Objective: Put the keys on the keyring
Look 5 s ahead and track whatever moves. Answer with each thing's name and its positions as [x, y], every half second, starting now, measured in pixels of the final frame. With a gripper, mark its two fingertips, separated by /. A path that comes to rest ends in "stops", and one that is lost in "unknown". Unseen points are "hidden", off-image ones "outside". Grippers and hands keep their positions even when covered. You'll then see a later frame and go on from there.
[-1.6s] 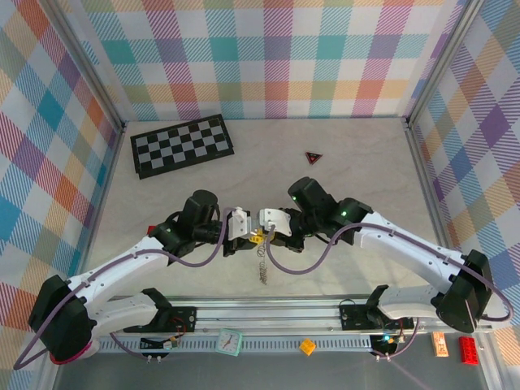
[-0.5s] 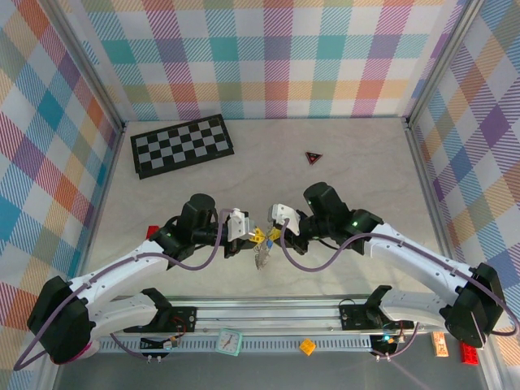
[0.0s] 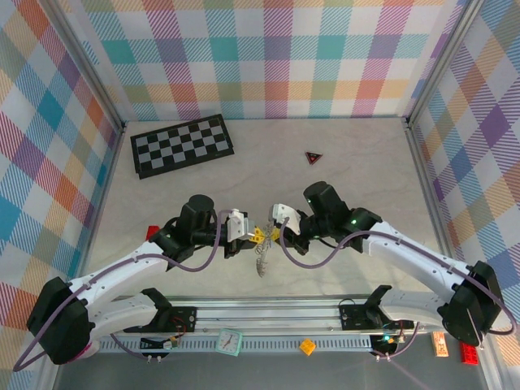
robot's right gripper: [272, 238]/[272, 238] [272, 242]/[272, 236] [270, 240]/[270, 233] [270, 238]/[270, 238] [270, 236]/[270, 236] [267, 237]/[267, 237] [273, 240]/[273, 233] [270, 238]/[271, 233] [272, 237]/[272, 237] [270, 242]/[271, 235] [276, 250]/[277, 241]

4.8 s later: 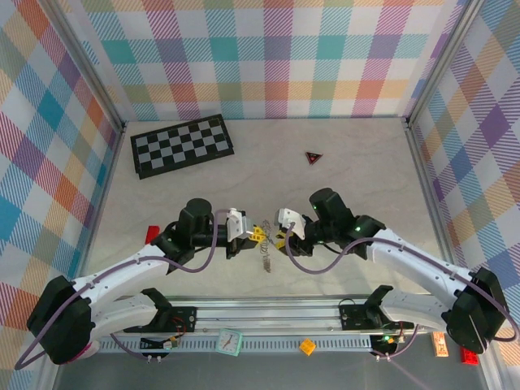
large metal keyring plate: [266, 245] [267, 244] [268, 242] [267, 242] [269, 243] [266, 241] [242, 239] [223, 242] [241, 245] [249, 244] [249, 244]
key with blue tag: [271, 241] [272, 239] [272, 236] [273, 233] [275, 233] hidden hidden hidden hidden hidden [287, 241]
key with green tag: hidden hidden hidden hidden hidden hidden [230, 231] [207, 232] hidden [260, 223] [260, 223]
robot's left gripper: [265, 237]/[265, 237] [267, 233]/[267, 233] [268, 232]/[268, 232] [266, 233]/[266, 233] [265, 233]/[265, 234] [247, 218]/[252, 228] [169, 193]/[186, 196] [154, 202]/[173, 201] [156, 208]/[174, 207] [159, 210]/[177, 209] [158, 205]/[177, 204]
robot's right gripper: [276, 246]/[277, 238] [271, 247]/[272, 238] [269, 239]/[271, 233] [273, 235]/[273, 234] [275, 234]/[275, 233] [276, 231]/[276, 230] [227, 225]/[227, 225] [249, 234]/[249, 234] [279, 241]/[279, 241] [293, 244]/[294, 236] [321, 206]/[336, 197]

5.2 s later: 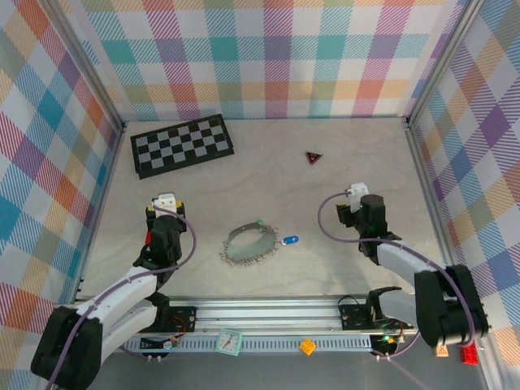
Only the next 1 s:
robot's left gripper: [156, 205]/[173, 202] [163, 202]/[179, 201] [173, 194]/[191, 194]
robot's right gripper: [341, 204]/[359, 199] [341, 196]/[361, 193] [342, 188]/[362, 185]

